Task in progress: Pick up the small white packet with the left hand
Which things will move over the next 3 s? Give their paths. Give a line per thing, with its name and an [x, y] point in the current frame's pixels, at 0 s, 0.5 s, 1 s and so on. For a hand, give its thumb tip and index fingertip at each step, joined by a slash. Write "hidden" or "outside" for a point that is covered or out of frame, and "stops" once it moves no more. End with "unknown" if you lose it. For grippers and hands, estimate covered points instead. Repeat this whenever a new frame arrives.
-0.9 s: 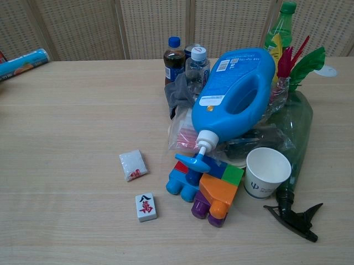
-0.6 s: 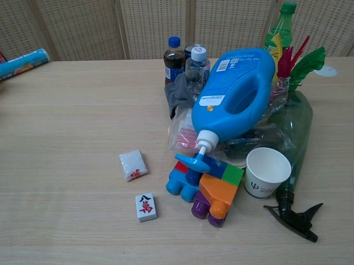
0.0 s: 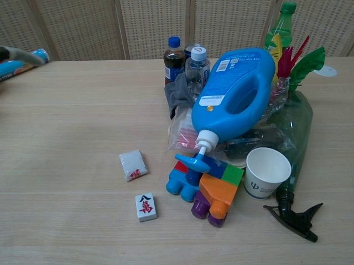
small white packet: [133, 165] [133, 165] [133, 165] [133, 165] [133, 165] [127, 169] [121, 144]
left robot hand: [0, 113]/[44, 62] [84, 155]/[140, 108] [105, 174]/[152, 136] [117, 178]/[154, 147] [117, 179]/[146, 153] [116, 177]/[132, 157] [112, 151]/[124, 131]

